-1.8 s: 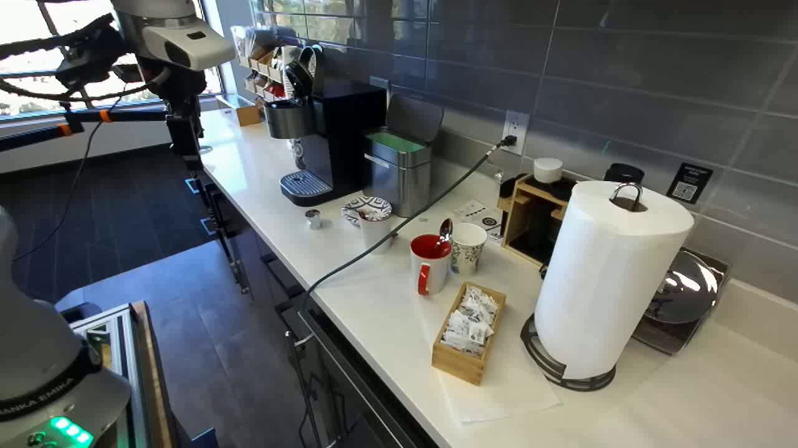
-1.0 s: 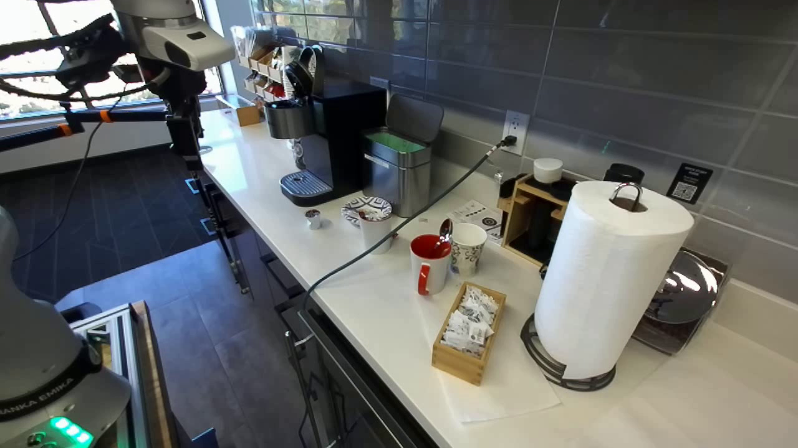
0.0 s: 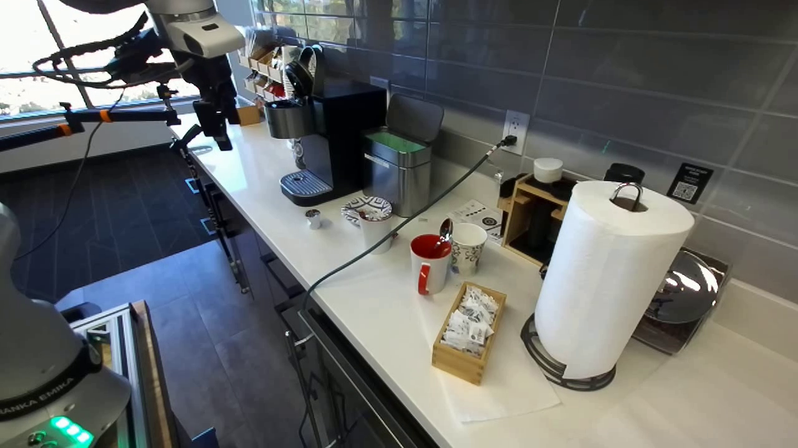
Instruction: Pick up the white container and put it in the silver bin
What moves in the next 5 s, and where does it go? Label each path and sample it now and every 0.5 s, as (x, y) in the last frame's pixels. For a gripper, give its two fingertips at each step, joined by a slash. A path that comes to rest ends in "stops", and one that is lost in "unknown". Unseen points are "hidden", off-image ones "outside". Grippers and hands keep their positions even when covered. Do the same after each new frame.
gripper: (230, 151)/(237, 127) (241, 154)/(246, 138) (258, 155)/(262, 137) (294, 180)/(297, 164) (297, 201)/(302, 190) (304, 200)/(306, 188) (320, 210)/(312, 196) (317, 227)/(310, 214) (318, 226)/(311, 213) (314, 221)/(308, 207) (310, 219)/(305, 206)

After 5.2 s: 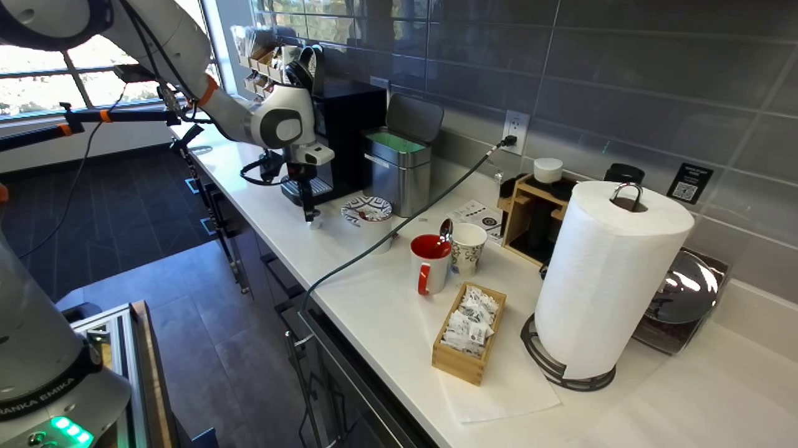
small white coffee pod container: (313, 219) (313, 219) (314, 219) (319, 203) (325, 188) (349, 158) (366, 113) (371, 106) (378, 103) (386, 109) (391, 115)
gripper: (311, 220)/(306, 206) (313, 221)/(310, 212) (313, 219)/(311, 212) (309, 209)/(308, 201) (319, 190)/(321, 181) (344, 159)/(346, 149) (363, 111)/(362, 103) (365, 106)/(364, 100) (375, 103)/(372, 96) (385, 112)/(380, 105) (391, 116)/(385, 110)

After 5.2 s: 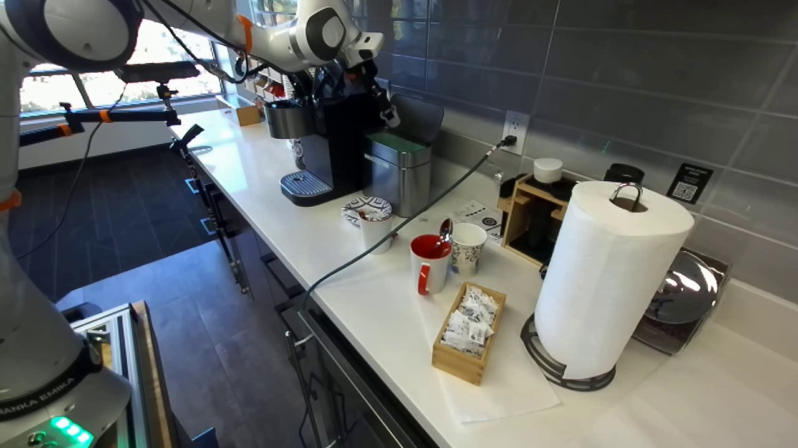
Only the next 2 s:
gripper: (392, 118)/(386, 112) (395, 118)/(388, 111) (397, 116)/(387, 105) (391, 110)/(373, 105) (378, 100)/(357, 99)

